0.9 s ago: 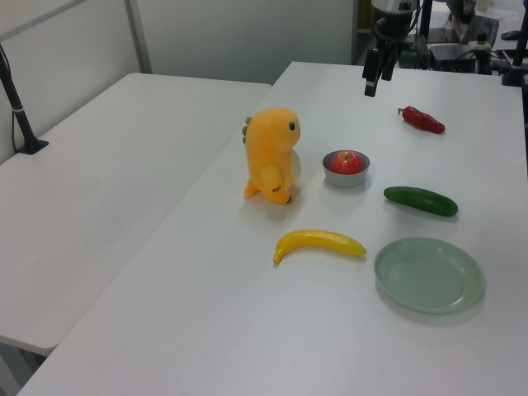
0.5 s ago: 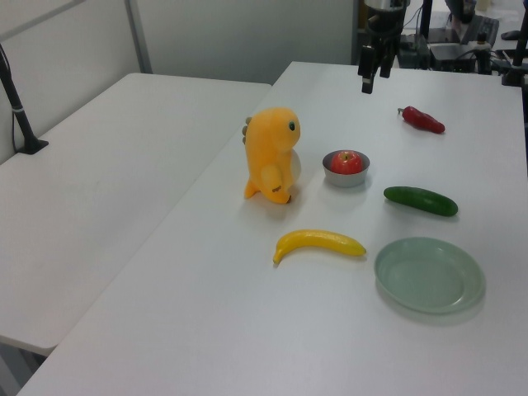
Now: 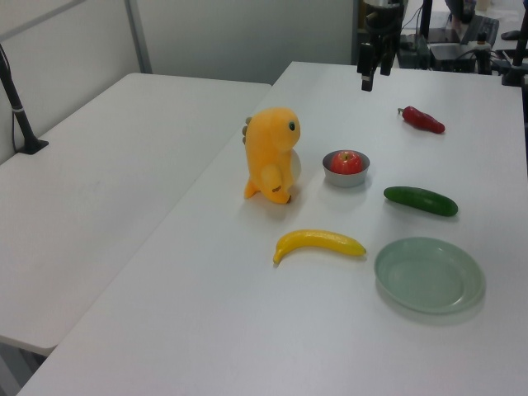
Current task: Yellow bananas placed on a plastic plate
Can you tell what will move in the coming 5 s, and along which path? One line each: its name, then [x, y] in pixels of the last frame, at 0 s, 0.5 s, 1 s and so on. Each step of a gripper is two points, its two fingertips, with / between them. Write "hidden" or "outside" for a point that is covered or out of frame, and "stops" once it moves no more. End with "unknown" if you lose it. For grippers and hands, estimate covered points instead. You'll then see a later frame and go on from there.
yellow banana: [318, 243] [318, 243] [318, 243] [318, 243] [318, 243] [318, 242] [315, 234] [335, 223] [401, 224] [433, 247] [429, 253]
gripper: [385, 77]/[367, 91] [381, 85]/[364, 100] [353, 136]/[335, 154] [339, 185]/[325, 208] [332, 208]/[320, 233] [327, 231]/[319, 252] [323, 233]/[318, 243] [331, 222]/[328, 232] [407, 218]/[406, 229] [437, 230]/[438, 248] [432, 213]/[434, 249]

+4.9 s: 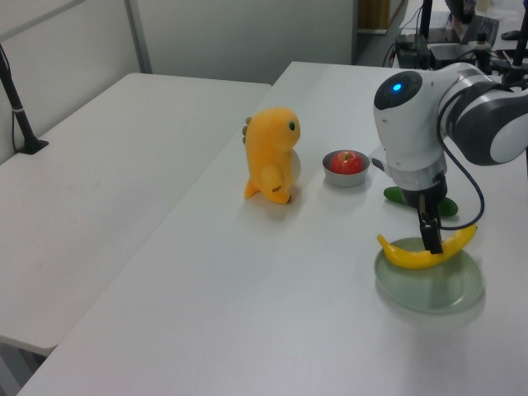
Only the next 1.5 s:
gripper: [433, 215]/[436, 251] [397, 160]/[392, 188] [384, 91]/[370, 111] [389, 61]/[372, 74]

